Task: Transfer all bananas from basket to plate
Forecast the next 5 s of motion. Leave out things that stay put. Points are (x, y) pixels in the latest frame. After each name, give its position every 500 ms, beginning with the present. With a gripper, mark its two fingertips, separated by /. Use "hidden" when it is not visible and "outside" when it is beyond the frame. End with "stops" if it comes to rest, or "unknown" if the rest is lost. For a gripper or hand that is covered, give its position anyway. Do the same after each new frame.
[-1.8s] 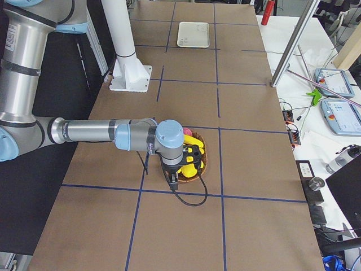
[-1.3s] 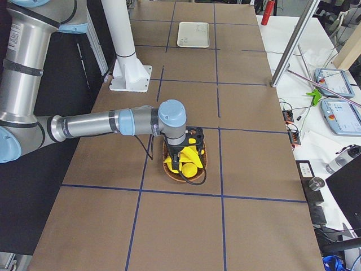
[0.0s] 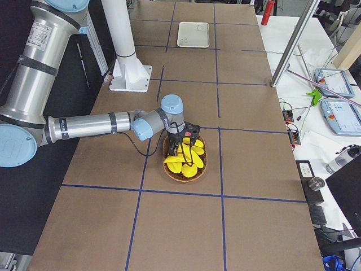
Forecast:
yellow banana 1: (192, 155) (192, 155) (193, 154) (194, 151) (198, 136) (203, 119) (203, 98) (203, 78) (202, 64) (200, 53) (197, 48)
robot's left gripper: outside outside outside outside outside outside outside (207, 7)/(206, 10) (206, 17)/(208, 19) (203, 26)/(210, 24) (198, 36)/(206, 35)
robot's right gripper: (181, 142)/(176, 155) (183, 143)/(179, 155) (184, 145)/(181, 154) (184, 145)/(182, 151) (189, 134)/(188, 140) (196, 117)/(197, 122) (197, 96)/(198, 102) (195, 73)/(196, 79) (193, 59)/(194, 64) (189, 50)/(189, 55) (187, 46)/(187, 51)

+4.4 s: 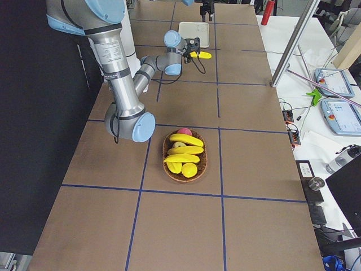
yellow banana 1: (201, 55) (198, 50) (195, 45) (194, 42) (193, 42) (193, 42) (194, 38) (196, 33) (197, 28) (197, 23) (197, 24)
robot's left gripper: (204, 23)/(210, 22) (199, 34)/(207, 33) (196, 40)/(204, 39) (193, 45)/(201, 44) (193, 46)/(199, 46) (195, 47)/(197, 47) (195, 46)/(198, 46) (200, 39)/(202, 40) (198, 31)/(200, 32) (200, 24)/(202, 25) (201, 22)/(203, 24)
robot's right gripper: (191, 52)/(191, 58) (188, 46)/(188, 52) (185, 42)/(186, 47) (184, 41)/(184, 46) (184, 41)/(184, 46) (182, 36)/(184, 48) (182, 39)/(184, 52) (186, 52)/(186, 65) (187, 69)/(189, 80) (188, 74)/(191, 84) (188, 73)/(191, 84)

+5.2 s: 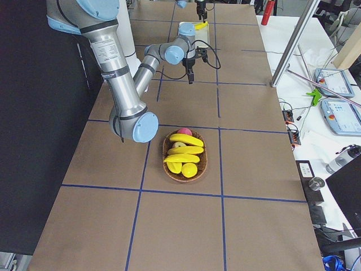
yellow banana 2: (187, 139) (187, 139) (187, 139) (187, 139) (187, 139) (187, 139) (186, 140) (185, 140) (184, 139) (187, 130) (193, 115)
robot's right gripper: (187, 73)/(190, 84) (184, 80)/(187, 91) (179, 101)/(182, 112) (178, 119)/(181, 131) (185, 127)/(183, 138) (182, 132)/(180, 142) (179, 136)/(177, 145) (177, 137)/(176, 146) (177, 138)/(175, 145) (178, 129)/(177, 135) (181, 113)/(180, 119)

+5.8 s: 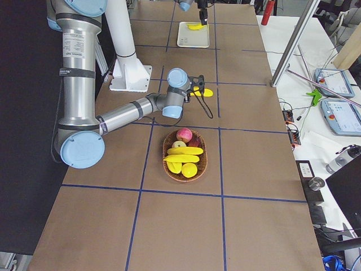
yellow banana 2: (201, 92) (198, 71) (196, 59) (194, 54) (192, 50) (192, 50) (193, 49) (193, 48) (197, 40) (201, 33) (199, 29)
robot's left gripper: (203, 27)/(206, 26) (203, 34)/(207, 32) (200, 40)/(204, 37) (195, 48)/(198, 45) (192, 52)/(195, 49) (192, 53)/(193, 52) (192, 53)/(193, 52) (194, 52)/(196, 51) (203, 43)/(205, 42) (206, 33)/(209, 34) (203, 28)/(205, 29)
robot's right gripper: (189, 87)/(189, 94) (187, 67)/(187, 73) (186, 55)/(186, 62) (184, 48)/(184, 55) (182, 46)/(183, 53) (182, 46)/(183, 52) (181, 41)/(182, 54) (181, 46)/(182, 60) (188, 59)/(188, 72) (189, 70)/(189, 82) (187, 73)/(187, 85)

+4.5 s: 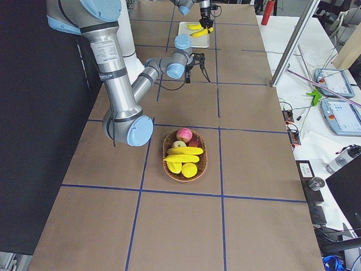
robot's left gripper: (206, 33)/(209, 34) (203, 28)/(205, 29) (202, 26)/(205, 27) (201, 23)/(206, 26) (201, 20)/(207, 22) (197, 26)/(202, 28) stops
robot's right gripper: (189, 70)/(189, 82) (187, 73)/(187, 85) (186, 73)/(186, 85) (186, 74)/(186, 86) (184, 86)/(185, 98) (176, 108)/(181, 121) (170, 127)/(177, 140) (170, 139)/(176, 154) (172, 154)/(176, 169) (173, 153)/(176, 167) (172, 155)/(175, 166)

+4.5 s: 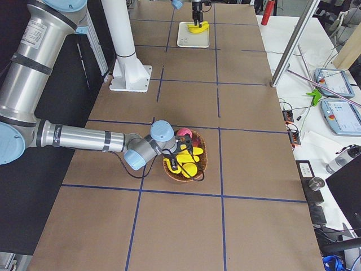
yellow banana 3: (182, 159) (182, 159) (182, 159) (182, 158) (182, 158) (187, 152) (194, 142) (200, 127) (201, 100) (202, 73) (199, 61)
robot's left gripper: (196, 26)/(200, 28) (196, 26)/(200, 28) (196, 26)/(200, 28) (196, 26)/(200, 28) (196, 26)/(200, 28) (195, 27)/(200, 29) (195, 27)/(199, 29) (196, 27)/(199, 29) (197, 32)/(200, 33) (196, 40)/(199, 39) (195, 44)/(202, 42)
robot's right gripper: (173, 153)/(176, 167) (172, 155)/(175, 166) (172, 155)/(174, 165) (172, 157)/(174, 165) (173, 157)/(174, 164) (175, 156)/(177, 163) (182, 145)/(183, 152) (193, 127)/(194, 133) (197, 95)/(198, 100) (192, 70)/(194, 75) (192, 56)/(192, 61)

